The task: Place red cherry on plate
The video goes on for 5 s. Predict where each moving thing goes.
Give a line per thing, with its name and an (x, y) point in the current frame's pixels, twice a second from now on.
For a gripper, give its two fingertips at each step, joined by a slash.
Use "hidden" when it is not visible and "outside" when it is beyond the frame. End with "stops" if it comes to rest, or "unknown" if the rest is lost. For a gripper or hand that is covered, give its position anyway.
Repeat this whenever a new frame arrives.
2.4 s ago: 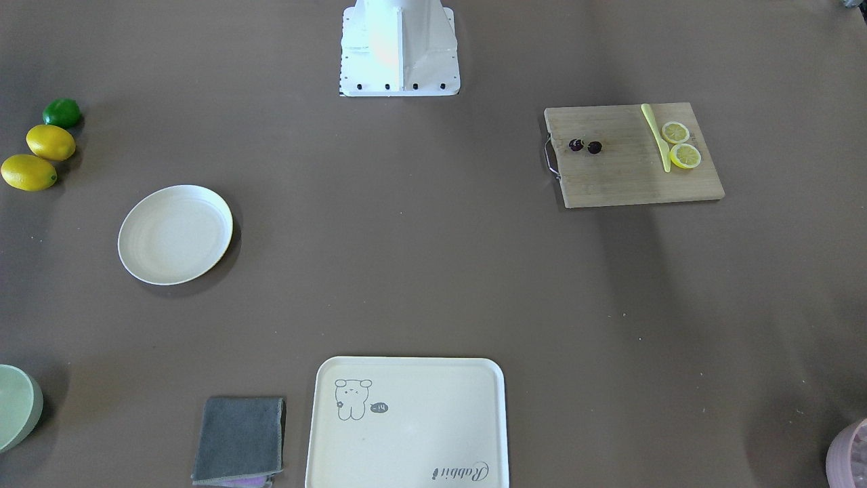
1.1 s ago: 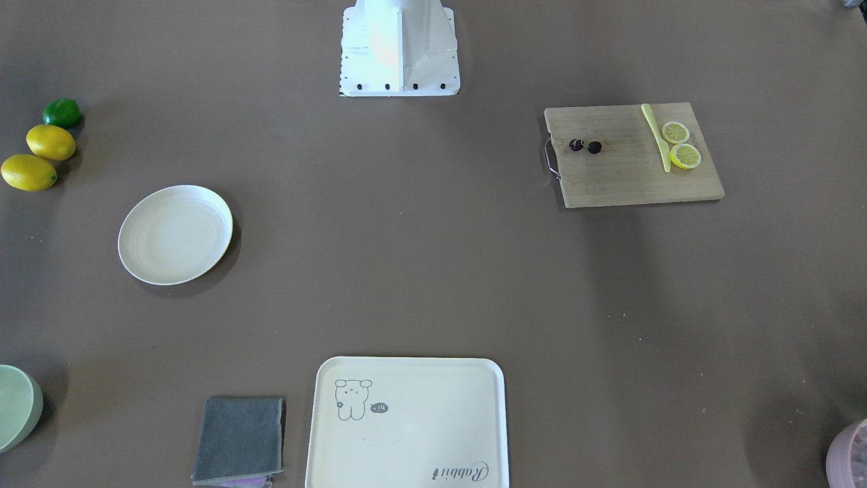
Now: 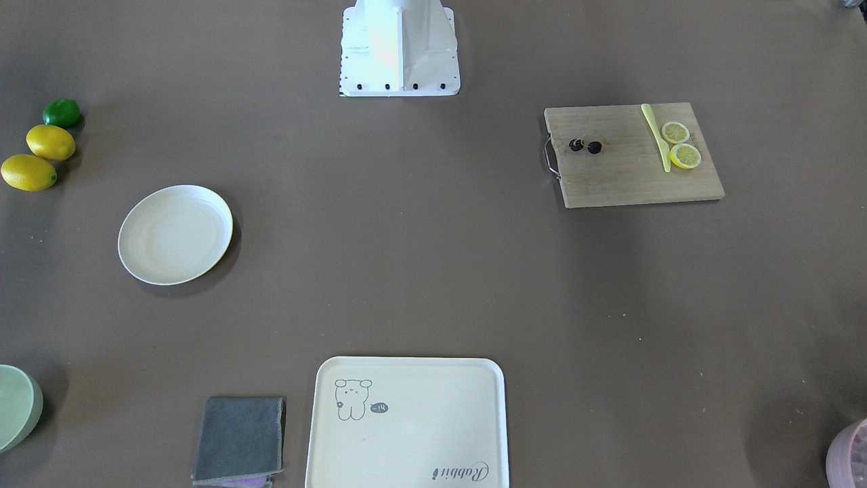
round white plate: (176, 235) (176, 235) (176, 235) (176, 235) (176, 235) (176, 235) (177, 235) (204, 235) (252, 232) (314, 220) (376, 208)
robot's left gripper: outside outside outside outside outside outside outside outside/(858, 160) (803, 170)/(759, 169) (677, 153)/(637, 157) (614, 128)/(578, 135)
robot's right gripper: outside outside outside outside (107, 239)/(69, 240) (141, 244)/(110, 248) (133, 240)/(118, 242) (138, 234)/(136, 234) (207, 231)/(206, 231) (309, 213)/(307, 213) (345, 201)/(344, 201)

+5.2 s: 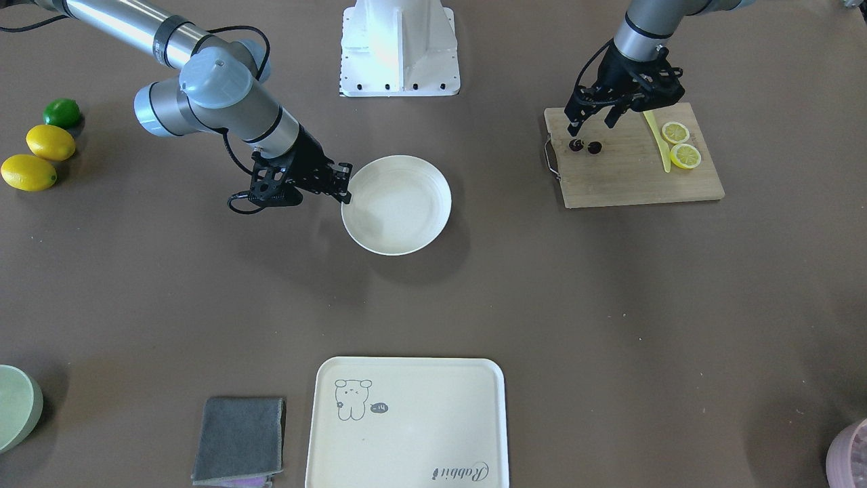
pair of dark red cherries: (585, 146) (585, 146) (585, 146) (585, 146) (585, 146) (583, 144) (581, 142) (572, 139) (559, 135) (526, 140) (458, 160)
robot's left gripper: (607, 127)/(573, 135) (615, 133)/(582, 142) (619, 136)/(588, 148) (614, 144)/(586, 157) (611, 146)/(585, 159) (599, 147)/(584, 154) (592, 144)/(580, 149) (591, 144)/(583, 148) (585, 142)/(580, 144) (528, 142)/(522, 143) (433, 158)/(426, 159)
robot's right gripper: (348, 200)/(347, 200) (354, 196)/(353, 196) (364, 196)/(339, 197) (367, 195)/(329, 197) (367, 194)/(329, 197) (366, 194)/(327, 196) (353, 187)/(312, 189) (340, 181)/(298, 181) (336, 182)/(294, 182) (291, 182)/(250, 181) (207, 188)/(166, 186)

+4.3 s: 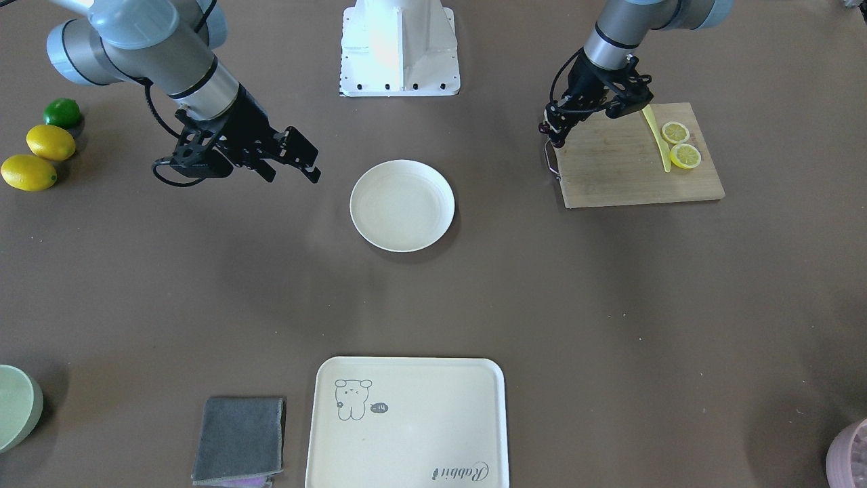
pair of dark red cherries: (551, 133) (483, 153) (414, 173) (397, 187) (395, 198) (393, 210) stops
robot's left gripper: (556, 139)/(550, 141) (463, 148)/(456, 150) (409, 177)/(402, 179) (410, 186)/(393, 191) (449, 194)/(404, 200) (583, 227)/(527, 224) (820, 245)/(751, 230) outside outside outside outside
robot's right gripper: (316, 180)/(274, 179) (243, 189)/(202, 186) (149, 178)/(106, 176) (109, 170)/(65, 169) (82, 171)/(38, 169) (27, 177)/outside outside outside outside stops

